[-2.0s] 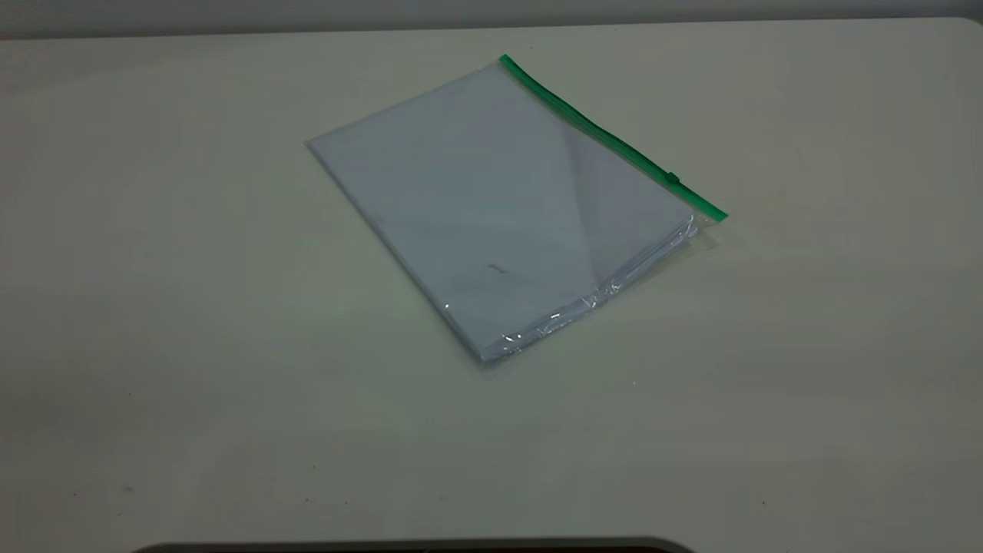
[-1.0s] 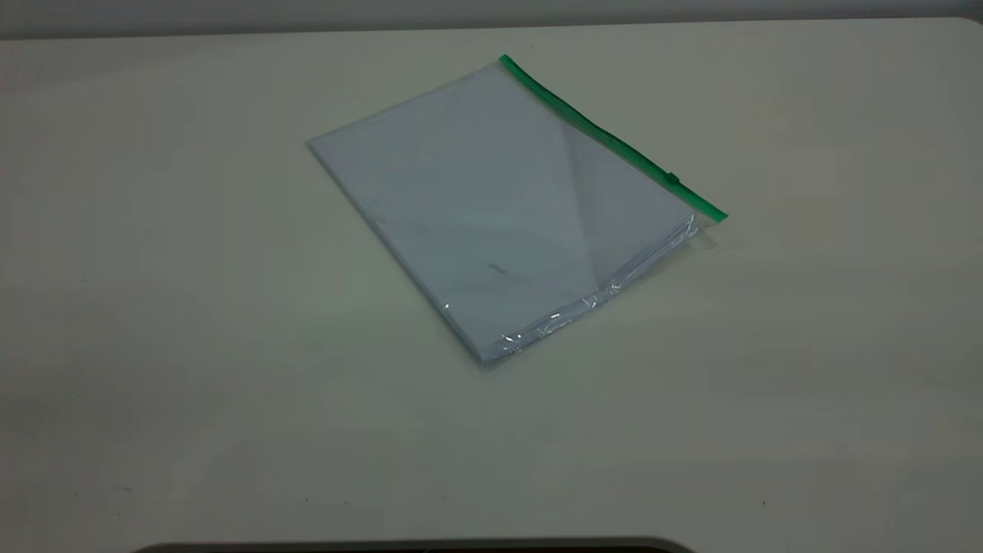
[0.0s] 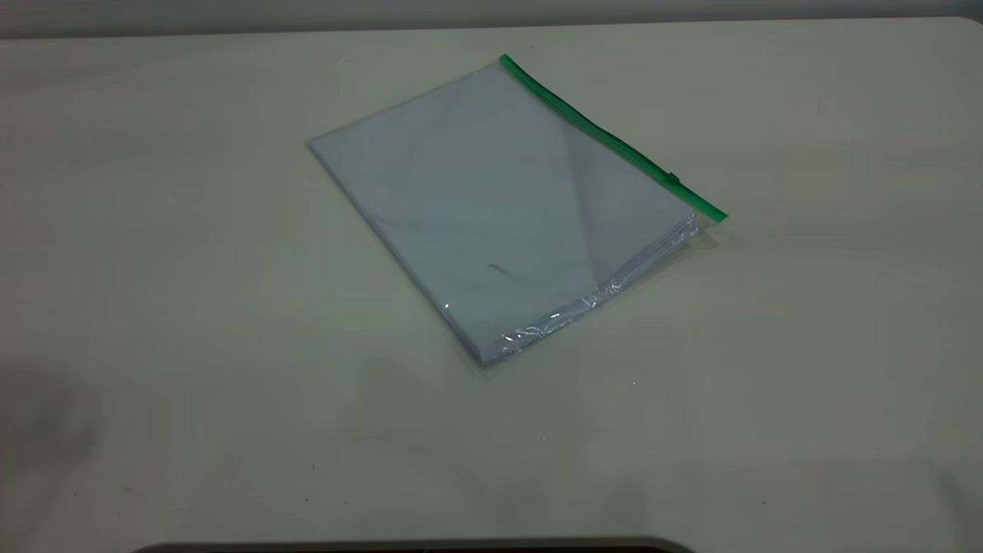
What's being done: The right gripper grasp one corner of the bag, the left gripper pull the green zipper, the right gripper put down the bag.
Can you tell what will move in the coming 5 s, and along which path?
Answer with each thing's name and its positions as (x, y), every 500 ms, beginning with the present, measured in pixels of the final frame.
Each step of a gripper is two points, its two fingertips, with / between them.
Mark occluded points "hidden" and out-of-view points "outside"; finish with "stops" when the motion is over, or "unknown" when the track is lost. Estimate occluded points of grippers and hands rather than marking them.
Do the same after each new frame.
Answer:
clear bag with green zipper: (504, 201) (504, 201) (504, 201) (504, 201) (504, 201) (503, 201) (498, 199) (506, 157) (470, 123) (428, 137) (410, 165)
robot's left gripper: outside outside outside outside outside outside outside outside outside outside outside/(465, 9)
robot's right gripper: outside outside (792, 112)/(848, 130) (704, 178)/(747, 204) (667, 230)/(702, 257) (647, 208)/(682, 231) (626, 209)/(645, 219) (636, 159)/(638, 159) (602, 79)/(604, 77) (523, 37)/(525, 36) (502, 96)/(504, 95)

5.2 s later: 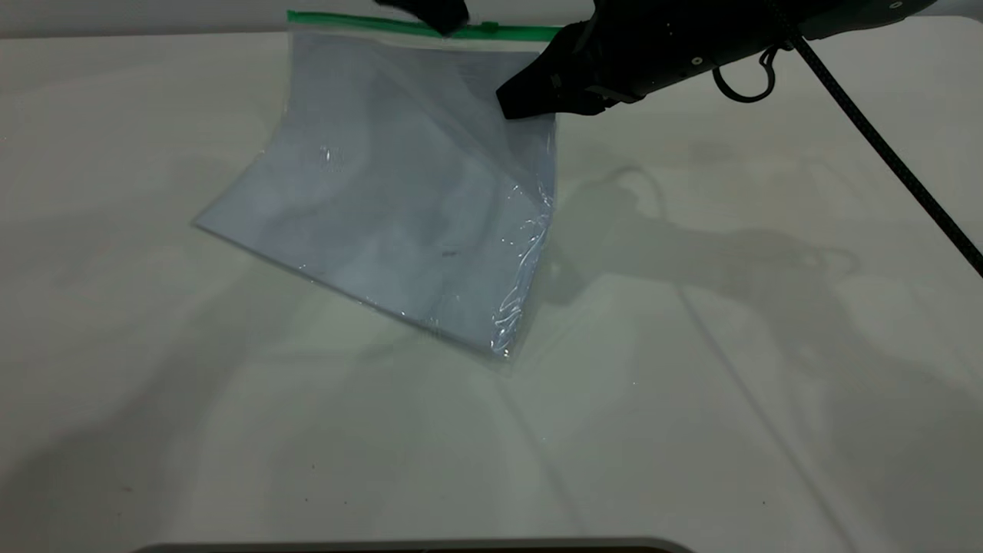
clear bag with green zipper: (402, 175) (407, 180) (396, 206) (386, 258) (384, 290) (384, 282) (384, 274) (390, 262) (420, 233) (450, 205) (472, 182)
robot's left gripper: outside/(462, 13) outside outside (486, 8)/(478, 38) (480, 37)/(467, 66) (480, 72)/(468, 99) (480, 88)/(474, 100) (478, 91)/(475, 96) (465, 91)/(463, 96) (385, 76)/(384, 80) (305, 64)/(304, 67)
robot's right gripper: (504, 100)/(506, 99) (507, 104)/(510, 104) (492, 120)/(493, 119) (506, 177)/(507, 176) (498, 172)/(499, 171) (488, 152)/(489, 152) (489, 151)/(490, 150) (503, 133)/(505, 133) (554, 90)/(555, 90) (584, 55)/(585, 55) (610, 31)/(611, 31)

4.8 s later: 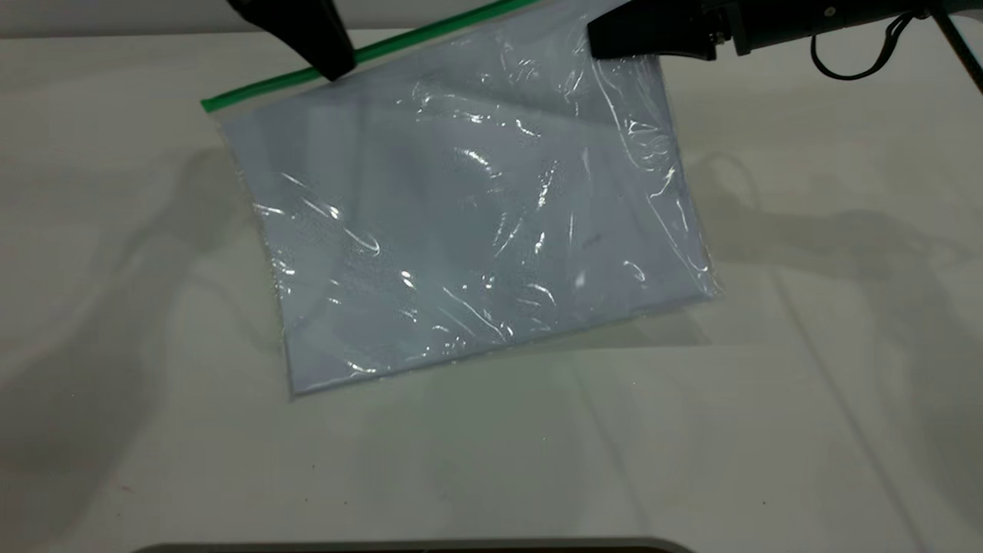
clear bag with green zipper: (468, 187) (475, 176) (483, 187) (510, 248) stops
robot's left gripper: (339, 68)/(338, 72) (273, 65)/(272, 69) (267, 68)/(266, 72) (254, 67)/(253, 80) outside outside outside outside outside outside outside
robot's right gripper: (598, 39)/(599, 39) (612, 29)/(613, 30) (617, 30)/(619, 30) (627, 33)/(653, 44) outside outside outside outside outside outside outside

